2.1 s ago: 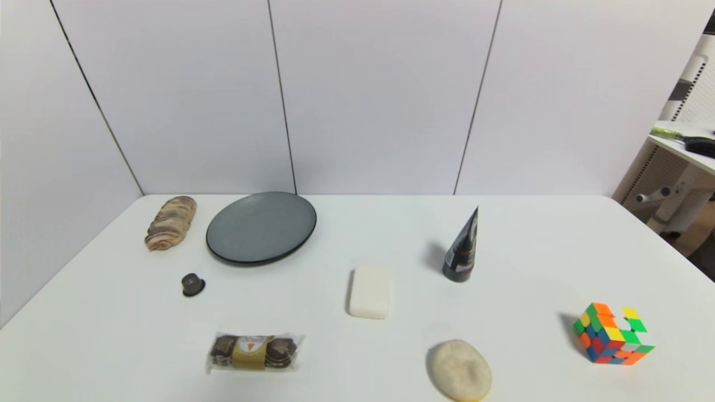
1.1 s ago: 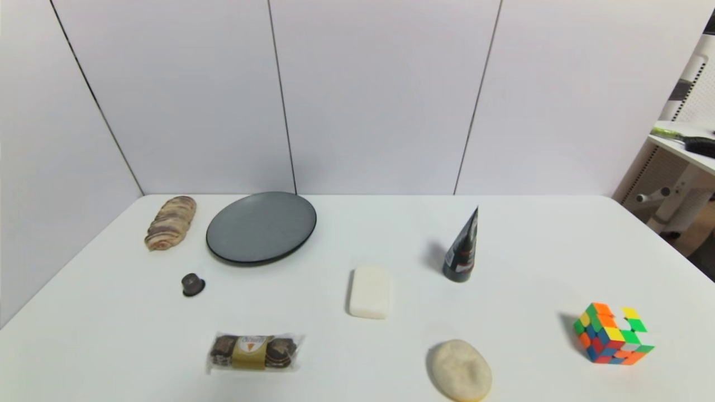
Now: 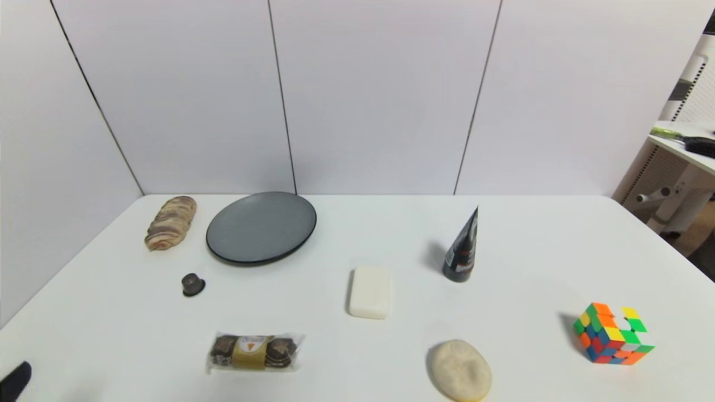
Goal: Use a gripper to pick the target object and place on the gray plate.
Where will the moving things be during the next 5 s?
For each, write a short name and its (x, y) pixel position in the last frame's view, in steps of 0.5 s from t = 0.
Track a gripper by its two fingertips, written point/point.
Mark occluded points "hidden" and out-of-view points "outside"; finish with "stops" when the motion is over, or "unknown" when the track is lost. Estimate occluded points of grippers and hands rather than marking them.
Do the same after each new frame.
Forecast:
robot's left gripper: outside (20, 112)/(96, 142) (295, 87)/(355, 114) (413, 151)/(468, 183) (424, 172)/(490, 194) (444, 189)/(515, 206) (450, 213)/(513, 231) (448, 221)/(506, 237) (438, 224)/(493, 237) (431, 219)/(485, 230) (449, 226)/(466, 230)

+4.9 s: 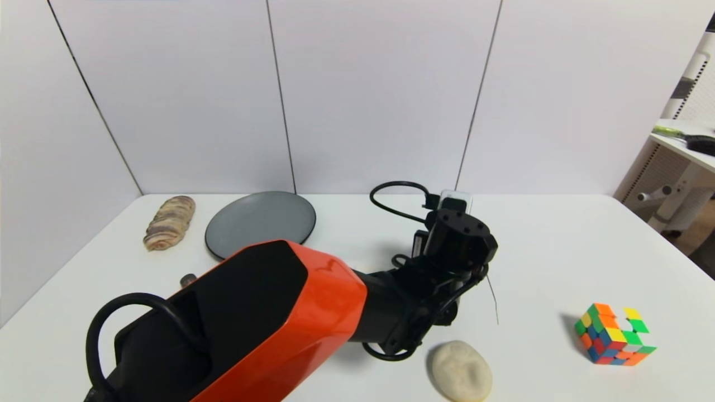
black cosmetic tube: hidden hidden hidden hidden (236, 90) (244, 131) (252, 172) (262, 199) stops
robot's left gripper: (444, 224)/(471, 230) (452, 225)/(464, 228) (448, 191)/(461, 193) (355, 111)/(368, 113) (228, 83)/(241, 84) (227, 142)/(239, 143) (247, 169)/(258, 170) (252, 182)/(276, 183) (236, 157)/(274, 162) (157, 96)/(222, 109) outside/(88, 205)

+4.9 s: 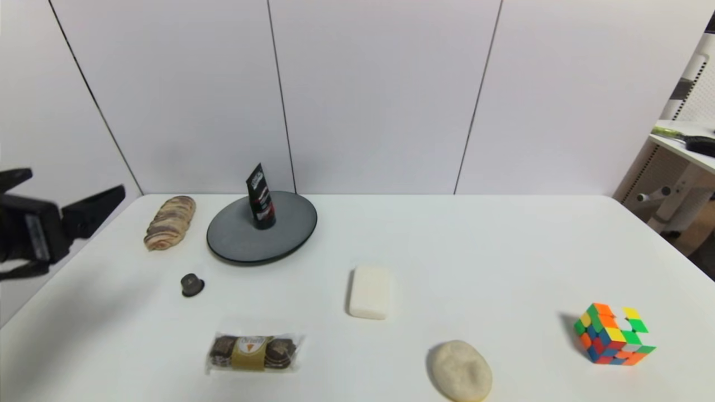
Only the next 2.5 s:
robot's left gripper: (9, 164)/(103, 179) outside/(61, 376) outside outside stops

